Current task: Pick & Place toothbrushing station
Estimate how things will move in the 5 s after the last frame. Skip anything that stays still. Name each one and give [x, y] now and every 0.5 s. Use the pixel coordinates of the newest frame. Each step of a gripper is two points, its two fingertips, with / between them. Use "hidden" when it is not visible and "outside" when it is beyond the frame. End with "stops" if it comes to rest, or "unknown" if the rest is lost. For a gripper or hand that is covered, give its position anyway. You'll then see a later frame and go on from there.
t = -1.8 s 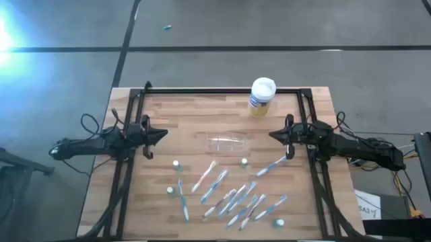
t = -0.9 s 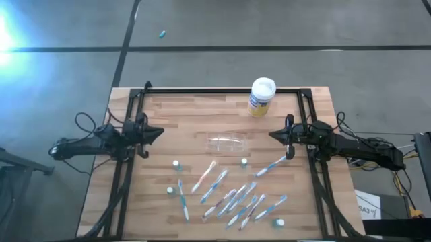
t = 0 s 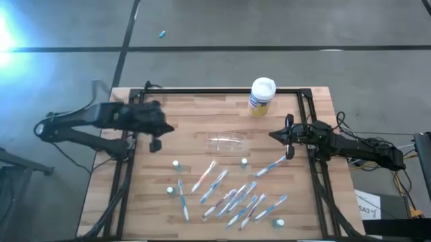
teal toothpaste tube with white cap: [177, 166] [177, 166] hidden hidden hidden hidden hidden hidden hidden hidden [203, 160]
robot's left gripper: [174, 128]/[174, 129] [171, 138]/[171, 141] [178, 154]/[175, 162] [181, 160]/[176, 167] [181, 161]/[177, 169] [181, 162]/[176, 170] [180, 162]/[176, 170] [182, 161]/[177, 168] [181, 164]/[179, 167] [185, 160]/[183, 164] [198, 146]/[198, 148]

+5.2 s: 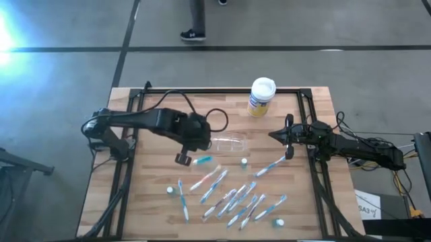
robot's left gripper: [200, 143]/[200, 144] [201, 149]/[201, 151] [196, 156]/[198, 165] [198, 154]/[201, 162] [198, 155]/[202, 163] [197, 158]/[201, 166] [198, 158]/[201, 167] [199, 156]/[202, 165] [198, 159]/[200, 163] [198, 159]/[199, 162] [193, 155]/[194, 159]

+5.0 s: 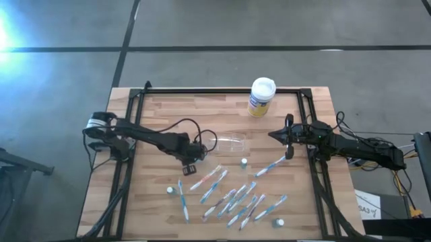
teal toothpaste tube with white cap: [201, 154] [196, 147] [194, 140] [194, 130] [195, 120] [197, 113] [204, 112] [209, 113] [210, 111] stops
robot's left gripper: [193, 155]/[194, 159] [191, 148]/[192, 152] [189, 138]/[190, 142] [188, 123]/[189, 127] [188, 110]/[189, 114] [189, 109]/[190, 111] [195, 108]/[196, 110] [200, 107]/[200, 110] [199, 105]/[200, 108] [201, 105]/[201, 108] [202, 105]/[203, 108]
robot's right gripper: [268, 134]/[268, 134] [268, 133]/[268, 132] [269, 130]/[269, 122] [252, 130]/[253, 120] [230, 124]/[231, 114] [221, 116]/[223, 106] [218, 114]/[219, 104] [220, 114]/[219, 105] [220, 115]/[219, 106] stops

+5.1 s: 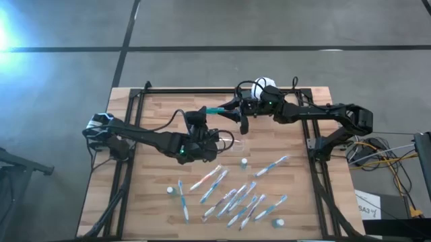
teal toothpaste tube with white cap: [213, 110] [213, 114] [213, 114] [228, 119] [237, 127] [235, 136] [227, 137] stops
robot's left gripper: [202, 105]/[203, 108] [202, 104]/[203, 109] [195, 108]/[198, 114] [190, 133]/[193, 144] [203, 141]/[204, 152] [208, 130]/[208, 141] [216, 131]/[217, 142] [219, 131]/[220, 138] [218, 133]/[218, 142] stops
robot's right gripper: [219, 113]/[218, 109] [219, 114]/[218, 111] [220, 114]/[220, 111] [236, 117]/[236, 113] [245, 130]/[245, 126] [242, 137]/[241, 134] [233, 138]/[232, 134] stops

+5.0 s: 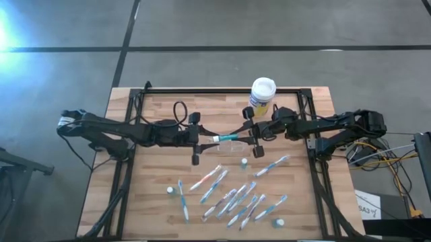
teal toothpaste tube with white cap: [226, 138] [226, 137] [225, 137] [224, 135] [224, 135] [224, 135] [217, 133] [204, 129] [208, 131] hidden hidden
robot's left gripper: [218, 134]/[218, 142] [215, 133]/[216, 140] [215, 133]/[216, 140] [215, 129]/[216, 138] [215, 130]/[216, 136] [215, 131]/[216, 136] [209, 129]/[210, 134] [193, 126]/[194, 131] [201, 126]/[202, 131] [218, 135]/[218, 140] [222, 133]/[221, 137]
robot's right gripper: [232, 137]/[231, 133] [232, 137]/[231, 133] [232, 136]/[231, 132] [232, 135]/[231, 132] [232, 135]/[231, 131] [232, 136]/[231, 129] [240, 131]/[239, 119] [260, 132]/[260, 126] [262, 131]/[262, 131] stops

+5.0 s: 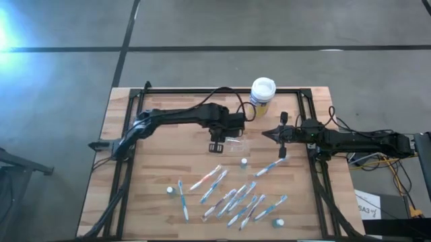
robot's left gripper: [222, 133]/[221, 137] [221, 134]/[221, 138] [222, 134]/[221, 138] [221, 133]/[221, 139] [220, 132]/[220, 138] [212, 123]/[213, 130] [200, 118]/[200, 119] [205, 127]/[205, 127] [222, 130]/[222, 130] [225, 131]/[225, 131] [225, 131]/[225, 131]

